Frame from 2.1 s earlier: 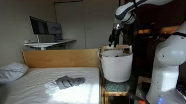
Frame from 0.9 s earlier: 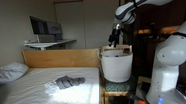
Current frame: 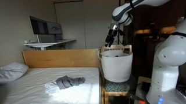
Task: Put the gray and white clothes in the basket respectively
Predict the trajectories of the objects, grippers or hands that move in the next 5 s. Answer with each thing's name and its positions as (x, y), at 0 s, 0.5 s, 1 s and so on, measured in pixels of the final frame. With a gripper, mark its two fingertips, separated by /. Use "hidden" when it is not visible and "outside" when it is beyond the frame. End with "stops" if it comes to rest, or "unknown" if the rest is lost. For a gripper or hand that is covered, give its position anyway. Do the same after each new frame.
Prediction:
gripper: (109, 47)/(106, 47) (105, 46)/(101, 47) (106, 51)/(103, 51) (101, 52)/(96, 53) (98, 51)/(93, 52) (98, 51)/(93, 52) (98, 51)/(93, 52) (98, 51)/(93, 52) (89, 52)/(83, 54) (80, 56)/(74, 58) (79, 57)/(72, 59)

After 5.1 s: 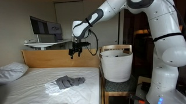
gripper: (79, 57)/(72, 59) (77, 58)/(71, 60) (76, 62)/(69, 66) (75, 62)/(68, 66) (73, 65)/(65, 68) (70, 68)/(63, 72) (71, 69)/(65, 74) (73, 69)/(67, 74) (73, 72)/(67, 78) (73, 77)/(66, 82) (75, 78)/(69, 83)

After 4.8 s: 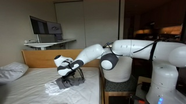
gray cloth: (69, 82) (69, 82) (69, 82) (68, 82) (67, 81) (67, 81) (66, 81) (66, 81) (65, 77) (65, 70) (66, 58)
gripper: (74, 78)/(67, 82) (77, 81)/(71, 86) (79, 84)/(74, 88) (75, 82)/(71, 84) (76, 79)/(70, 82) (75, 80)/(71, 81) (74, 80)/(73, 80) (72, 79)/(71, 80) (69, 74)/(68, 75) (67, 66)/(66, 66) (68, 54)/(67, 54)

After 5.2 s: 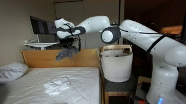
gray cloth: (67, 53) (74, 42) (84, 36) (93, 35) (100, 34) (102, 33) (101, 34) (101, 35) (101, 35) (102, 35) (105, 35)
gripper: (70, 49)/(69, 49) (78, 37)/(77, 38) (87, 32)/(86, 32) (96, 32)/(95, 32) (103, 29)/(102, 29) (102, 29)/(102, 29) (98, 31)/(98, 31) (99, 32)/(100, 32) (99, 32)/(100, 32) (100, 33)/(100, 33) (103, 33)/(103, 33)

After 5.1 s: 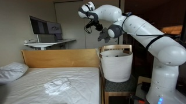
gray cloth: (105, 35) (108, 34) (110, 44) (112, 56) (112, 58) stops
gripper: (103, 33)/(104, 33) (106, 32)/(106, 32) (109, 30)/(109, 30) (109, 31)/(111, 29) (110, 31)/(112, 28) (105, 35)/(108, 33) (96, 40)/(98, 41) (95, 42)/(98, 43) (90, 44)/(93, 44) (79, 47)/(81, 46) (70, 50)/(72, 49)

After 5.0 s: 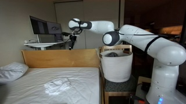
gripper: (70, 50)/(72, 49) (69, 55)/(69, 54) (69, 55)/(69, 54) (64, 65)/(65, 62) (61, 73)/(63, 69) (57, 77)/(58, 72) (58, 84)/(58, 78) (59, 90)/(58, 83) (62, 91)/(60, 83) (70, 91)/(67, 84) (70, 91)/(67, 84)

